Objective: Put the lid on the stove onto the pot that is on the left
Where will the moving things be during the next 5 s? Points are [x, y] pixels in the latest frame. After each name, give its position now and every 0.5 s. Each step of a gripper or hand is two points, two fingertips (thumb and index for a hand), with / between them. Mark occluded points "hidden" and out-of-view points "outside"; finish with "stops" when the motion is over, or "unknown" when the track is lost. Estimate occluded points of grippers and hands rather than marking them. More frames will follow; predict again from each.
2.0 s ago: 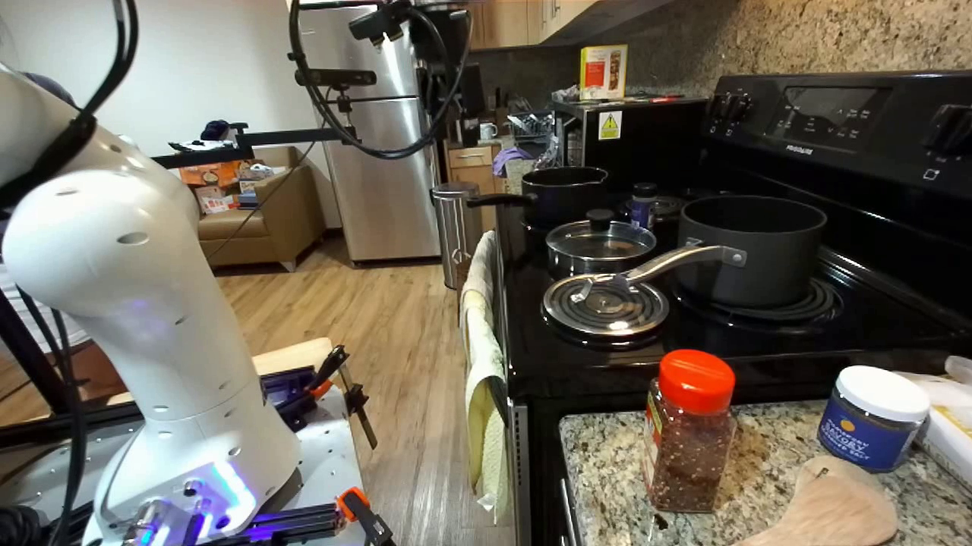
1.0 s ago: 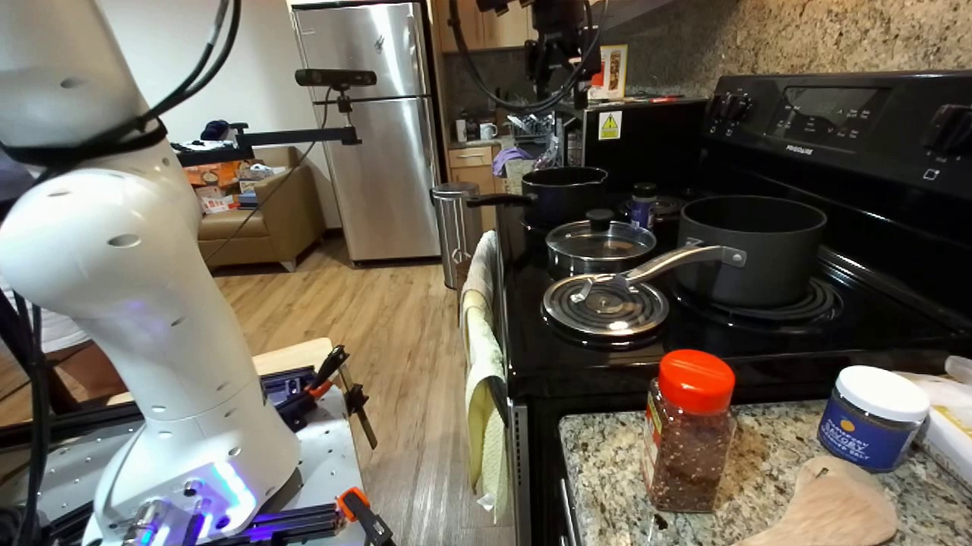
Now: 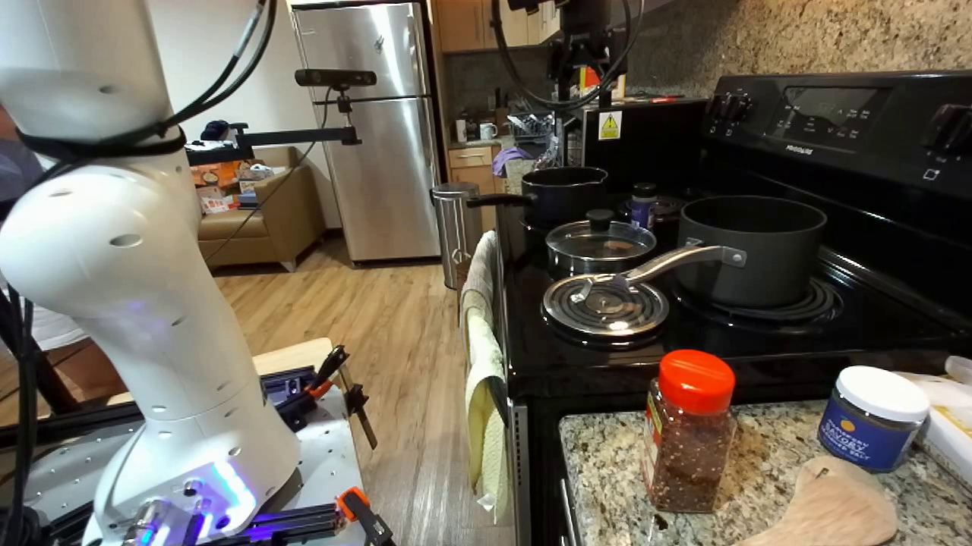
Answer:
glass lid with black knob: [600, 246] [600, 246] [600, 246] [600, 246] [600, 246] [600, 246] [598, 243] [581, 210] [564, 177] [548, 147] [542, 148]
gripper: [604, 108]/[567, 108] [609, 148]/[575, 142] [610, 201]/[578, 190] [615, 211]/[583, 199] [614, 226]/[583, 213] [610, 230]/[591, 222] [609, 232]/[593, 225] [608, 195]/[591, 189] [583, 143]/[566, 141] [559, 134]/[541, 132] [553, 139]/[535, 138]

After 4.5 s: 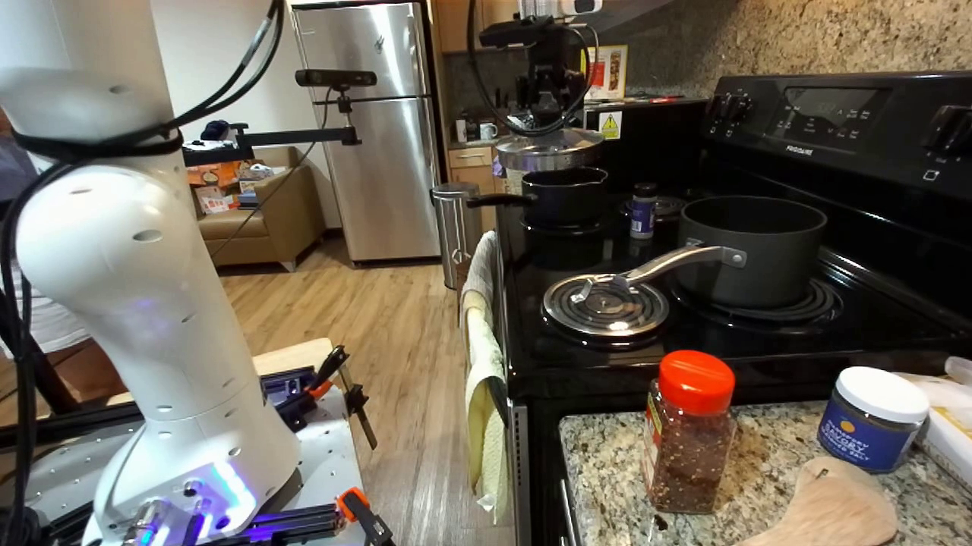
glass lid with black knob: [548, 147] [542, 148] [545, 157] [554, 162] [550, 161] [547, 160] [555, 163] [564, 166] stops
human hand: outside [21, 92]/[35, 103] outside [37, 125]/[58, 134] [58, 129]/[75, 138] [69, 131]/[85, 140] [72, 137]/[87, 145] [74, 140]/[87, 149] [74, 139]/[88, 148] [75, 134]/[92, 143] [71, 125]/[95, 135]
gripper: [560, 134]/[543, 132] [553, 137]/[535, 136] [556, 147]/[538, 146] [568, 147]/[550, 146] [565, 143]/[547, 142] [558, 151]/[540, 150] [564, 152]/[546, 152] [575, 156]/[557, 156] stops

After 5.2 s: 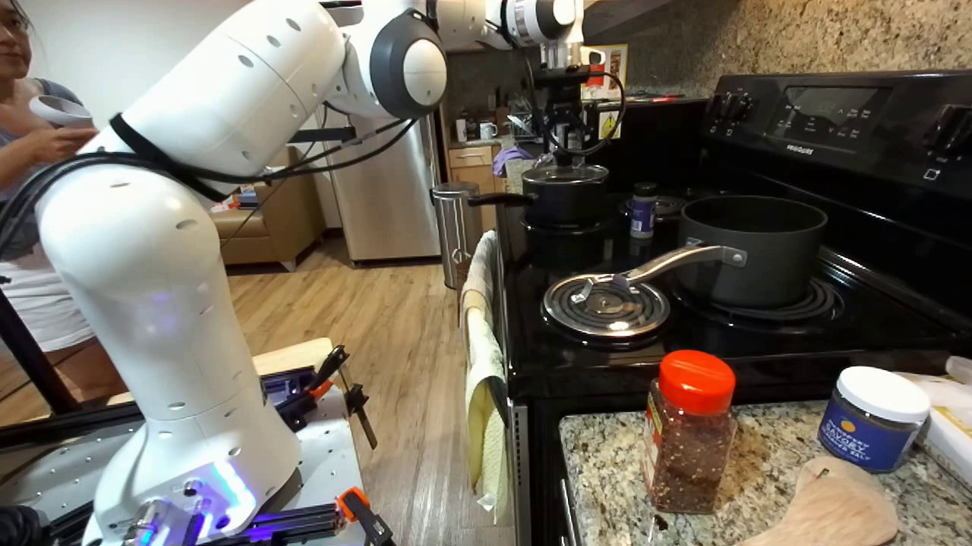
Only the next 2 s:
human hand: [70, 121]/[96, 132] outside [85, 99]/[106, 111] outside outside
gripper: [583, 152]/[550, 154] [584, 122]/[546, 125] [590, 104]/[551, 109] [609, 94]/[571, 102] [643, 103]/[602, 113]

